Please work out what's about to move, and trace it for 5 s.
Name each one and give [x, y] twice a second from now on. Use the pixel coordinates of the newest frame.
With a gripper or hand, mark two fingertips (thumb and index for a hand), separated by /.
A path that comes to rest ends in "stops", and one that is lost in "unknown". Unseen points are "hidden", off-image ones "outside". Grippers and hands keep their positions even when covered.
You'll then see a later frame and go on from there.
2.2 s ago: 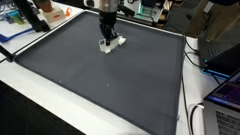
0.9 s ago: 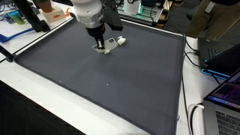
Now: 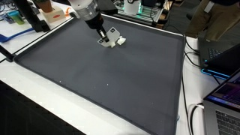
white plastic scraper with markers: [109, 38] [100, 30] [103, 29] [109, 33] [115, 43] [113, 42] [112, 40] [115, 34] [115, 29] [104, 24] [106, 19]
small white crumpled lump: [112, 45] [105, 41] [108, 40] [113, 44] [117, 55] [114, 56] [111, 57] stops
gripper: [107, 40]/[107, 41] [98, 34]/[98, 35] [105, 31]/[105, 31] [108, 34]/[109, 34] [113, 48]/[114, 48] [106, 51]/[107, 52] [110, 44]/[111, 44] [117, 37]/[118, 37] [116, 32]/[116, 31] [94, 23]/[95, 23] [98, 22]/[98, 22]

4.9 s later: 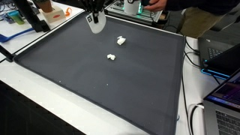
white plastic scraper with markers: [96, 21] [134, 14] [171, 8] [208, 2] [237, 7] [231, 5] [222, 3] [224, 7] [226, 9] stops
human hand: [149, 2]/[144, 8] [170, 3]/[165, 8] [191, 3]/[186, 9] [211, 4]/[206, 9] outside outside [221, 8]/[218, 12] [223, 11]/[222, 15] [225, 13]/[223, 17] stops
gripper: [96, 23]/[96, 23] [102, 12]/[105, 12] [83, 7]/[94, 6] outside outside outside outside outside outside [121, 1]/[137, 2] [120, 6]/[136, 7]

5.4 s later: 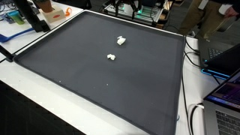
gripper: [117, 16]/[132, 19] [117, 24]/[132, 27] [117, 24]/[132, 28] [116, 24]/[131, 28] [115, 23]/[130, 26] [114, 22]/[130, 25] [114, 22]/[131, 26] [118, 30]/[135, 33] [116, 29]/[134, 32] [116, 30]/[134, 33] [104, 28]/[122, 33]

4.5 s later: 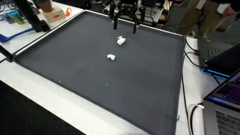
gripper: [116, 30]/[134, 33] [104, 28]/[121, 33] [101, 33]/[118, 39] [101, 29]/[118, 34] [104, 19]/[121, 23] [103, 10]/[122, 15] [102, 9]/[121, 13] outside/[115, 1] outside outside outside

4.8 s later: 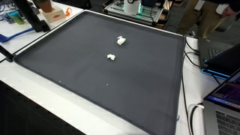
gripper: outside outside outside outside outside [86, 0]/[110, 10] [80, 4]/[105, 14] [84, 1]/[108, 10] outside/[109, 9] [82, 14]/[102, 22] [85, 28]/[101, 36]

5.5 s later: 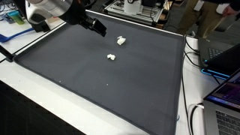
gripper: [88, 27]/[103, 34] [89, 25]/[105, 32] [89, 26]/[104, 34] [87, 28]/[102, 34] [89, 28]/[104, 34] [95, 29]/[112, 35] [101, 29]/[118, 36] [103, 31]/[120, 37] [104, 33]/[121, 40] [104, 37]/[121, 43] [105, 40]/[121, 46]

